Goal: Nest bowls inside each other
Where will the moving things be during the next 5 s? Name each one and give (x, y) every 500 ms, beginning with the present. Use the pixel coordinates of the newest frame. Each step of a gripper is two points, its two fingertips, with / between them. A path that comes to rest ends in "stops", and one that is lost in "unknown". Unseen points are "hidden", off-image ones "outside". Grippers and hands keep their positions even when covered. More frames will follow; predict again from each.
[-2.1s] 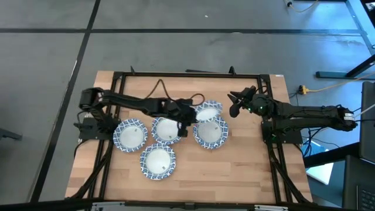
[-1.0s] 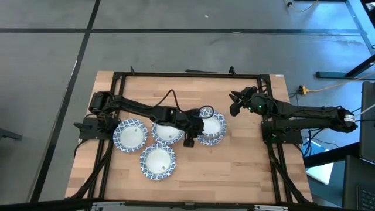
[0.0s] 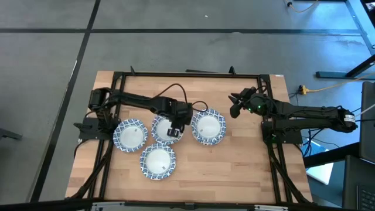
blue-patterned paper bowl: (168, 128) (168, 128) (168, 128) (168, 128) (168, 128) (168, 128) (167, 129) (167, 130) (169, 129) (167, 122) (187, 115)
robot's left gripper: (183, 121)/(182, 125) (181, 117)/(179, 120) (178, 114)/(177, 118) (178, 113)/(176, 120) (178, 114)/(175, 121) (178, 112)/(175, 119) (178, 114)/(175, 120) (176, 117)/(174, 122) (175, 117)/(174, 120) (172, 112)/(172, 112) (188, 103)/(188, 103)

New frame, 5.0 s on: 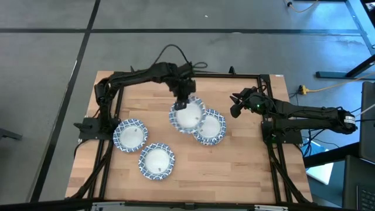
blue-patterned paper bowl: (187, 115) (199, 119) (205, 121) (207, 121) (207, 122) (207, 125) stops
robot's left gripper: (188, 103)/(188, 103) (200, 108)/(200, 108) (204, 113)/(204, 113) (204, 109)/(204, 109) (204, 113)/(204, 113) (205, 112)/(206, 113) (206, 104)/(206, 109) (189, 108)/(189, 113) (176, 107)/(175, 112) (147, 118)/(147, 123) (143, 119)/(142, 124)

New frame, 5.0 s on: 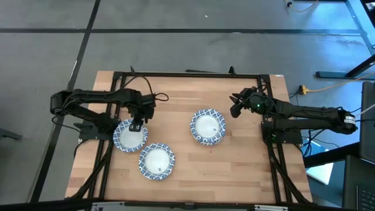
blue-patterned paper bowl: (130, 135) (130, 135) (130, 136) (133, 138) (151, 124) (176, 119) (199, 118) (205, 123) (207, 124) stops
robot's left gripper: (143, 119)/(142, 124) (143, 121)/(141, 126) (142, 123)/(140, 128) (142, 127)/(142, 127) (152, 112)/(152, 112) (175, 94)/(175, 94) (193, 108)/(193, 108) (199, 112)/(199, 112) (201, 112)/(202, 113) (201, 107)/(203, 110) (181, 105)/(181, 110)

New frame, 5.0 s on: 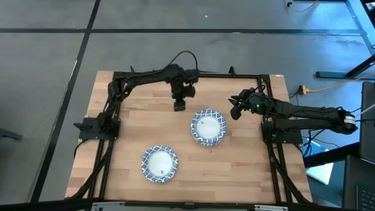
blue-patterned paper bowl: (159, 164) (159, 164) (159, 164) (159, 164) (159, 164) (159, 164) (159, 164) (161, 159) (180, 138) (200, 118) (207, 122)
robot's left gripper: (181, 105)/(181, 110) (178, 119)/(177, 124) (162, 131)/(161, 136) (159, 143)/(158, 148) (159, 141)/(159, 147) (159, 144)/(159, 149) (159, 146)/(159, 151) (160, 145)/(160, 145) (174, 127)/(174, 127) (193, 107)/(193, 107) (200, 111)/(200, 111)

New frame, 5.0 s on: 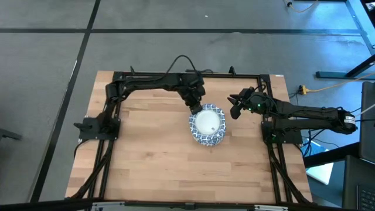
robot's left gripper: (200, 111)/(200, 111) (201, 112)/(202, 113) (202, 111)/(203, 114) (204, 108)/(205, 111) (202, 96)/(204, 99) (200, 77)/(201, 82) (176, 77)/(178, 82) (155, 85)/(157, 90) (149, 94)/(152, 98) (148, 101)/(151, 104) (147, 102)/(150, 105)
robot's right gripper: (228, 98)/(230, 96) (228, 98)/(230, 96) (228, 98)/(230, 96) (228, 98)/(230, 96) (228, 98)/(230, 96) (229, 97)/(231, 94) (235, 94)/(237, 92) (237, 95)/(239, 93) (238, 97)/(240, 95) (238, 101)/(240, 99) (236, 104)/(238, 103)

